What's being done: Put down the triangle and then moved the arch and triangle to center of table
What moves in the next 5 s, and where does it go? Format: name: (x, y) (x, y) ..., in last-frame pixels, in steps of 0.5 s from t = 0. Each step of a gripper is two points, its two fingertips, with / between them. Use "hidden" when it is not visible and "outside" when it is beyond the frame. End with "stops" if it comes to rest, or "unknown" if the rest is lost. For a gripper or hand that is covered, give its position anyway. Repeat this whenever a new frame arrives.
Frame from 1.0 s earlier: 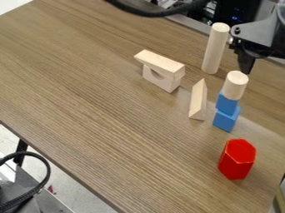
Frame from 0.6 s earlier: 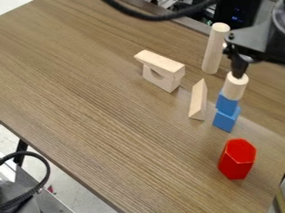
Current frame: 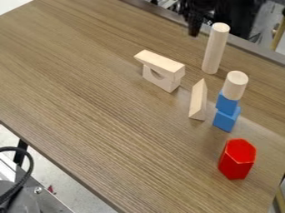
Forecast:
long wooden triangular wedge: (162, 65) (162, 65) (162, 65) (162, 65) (162, 65) (163, 74) (167, 81) (165, 83) (161, 82) (159, 72) (156, 62)
wooden arch block: (162, 76) (162, 76) (162, 76) (162, 76) (162, 76) (167, 72) (170, 69) (168, 72) (165, 71) (165, 61) (164, 51)
black robot gripper: (193, 36)/(240, 38) (176, 56)/(208, 49) (157, 60)/(181, 48) (153, 66)/(174, 53) (160, 66)/(179, 53) (160, 71)/(178, 59) (159, 76)/(177, 65) (155, 82)/(173, 70) (152, 82)/(171, 70) (149, 71)/(172, 60) (146, 59)/(174, 49)

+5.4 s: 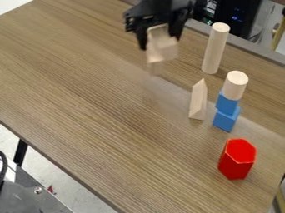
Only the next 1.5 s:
long wooden triangular wedge: (154, 54) (141, 63) (129, 72) (123, 75)
wooden arch block: (163, 44) (153, 56) (143, 68) (139, 73)
black robot gripper: (143, 50)/(175, 41) (136, 59)/(165, 56) (128, 67)/(155, 71) (122, 71)/(150, 78)

